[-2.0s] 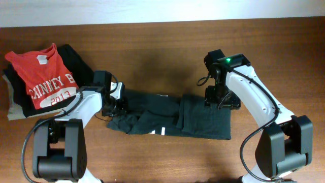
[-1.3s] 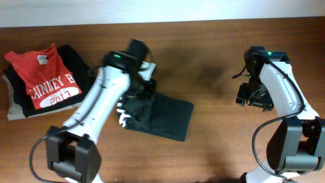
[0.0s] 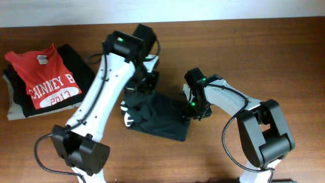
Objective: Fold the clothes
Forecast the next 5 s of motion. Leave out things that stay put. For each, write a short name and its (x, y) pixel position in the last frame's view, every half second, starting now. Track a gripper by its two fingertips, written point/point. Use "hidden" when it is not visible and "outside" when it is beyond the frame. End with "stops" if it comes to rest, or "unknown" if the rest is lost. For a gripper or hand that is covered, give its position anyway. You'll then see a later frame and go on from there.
dark Nike T-shirt: (155, 116) (167, 120) (165, 118) (166, 118) (166, 118) (170, 119) (168, 122) (169, 122) stops
robot's left gripper: (147, 94)/(147, 94) (175, 112)/(182, 116) (121, 83)/(136, 82) (140, 110)/(155, 110) (140, 111)/(155, 111) (141, 111)/(156, 111) (139, 106)/(154, 105) (140, 98)/(156, 98) (140, 124)/(145, 124) (132, 100)/(155, 99) (131, 101)/(155, 100)
robot's right gripper: (183, 121)/(195, 119) (216, 101)/(232, 102) (189, 105)/(204, 102) (208, 111)/(209, 111) (181, 116)/(195, 112) (206, 129)/(207, 129) (200, 132)/(210, 131) (173, 138)/(184, 137) (203, 117)/(209, 118) (204, 127)/(211, 127) (202, 115)/(212, 116)

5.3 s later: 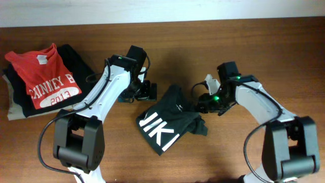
dark Nike T-shirt: (171, 120) (170, 123) (170, 120) (169, 119) (168, 119) (168, 120) (168, 121) (166, 124) (166, 125) (172, 119) (181, 112)
robot's left gripper: (131, 101)/(155, 100) (131, 100)/(155, 99) (129, 98)/(153, 98) (129, 98)/(153, 97) (129, 98)/(153, 97) (129, 98)/(153, 97) (106, 91)/(130, 85) (97, 91)/(120, 82) (97, 91)/(120, 82) (97, 92)/(120, 83) (130, 86)/(153, 86)
robot's right gripper: (197, 110)/(206, 110) (157, 114)/(157, 114) (196, 116)/(211, 113) (196, 133)/(208, 131) (181, 110)/(183, 109) (169, 110)/(180, 108) (166, 121)/(179, 111) (155, 122)/(165, 115) (156, 123)/(157, 122) (203, 104)/(224, 102) (186, 102)/(196, 100)

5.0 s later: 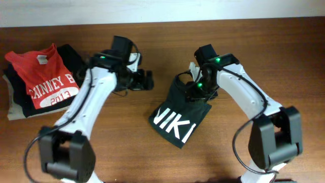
dark Nike T-shirt: (181, 112) (187, 109) (189, 108) (181, 104) (94, 74) (44, 65) (36, 75) (27, 86) stops
robot's left gripper: (130, 86)/(153, 86) (152, 110)/(172, 111) (162, 77)/(180, 81) (186, 95)/(186, 95) (64, 44)/(65, 44) (28, 54)/(29, 53) outside/(18, 69) (81, 93)/(112, 94) (60, 125)/(95, 122) stops
robot's right gripper: (186, 102)/(196, 100) (194, 101)/(209, 98) (205, 84)/(231, 79) (207, 92)/(234, 87) (207, 92)/(234, 87) (207, 92)/(234, 87) (208, 93)/(234, 88) (209, 75)/(236, 73) (249, 88)/(280, 95) (251, 106)/(282, 113) (235, 105)/(264, 103)

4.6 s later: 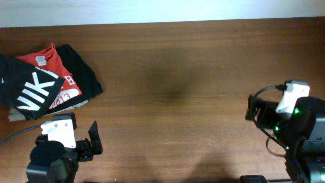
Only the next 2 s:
robot's left gripper: (61, 126)/(95, 123) (62, 126)/(96, 124) (62, 126)/(96, 124) (84, 118)/(112, 117) (91, 114)/(119, 118)
robot's right gripper: (250, 96)/(282, 101) (233, 107)/(262, 104) (226, 113)/(254, 109) stops

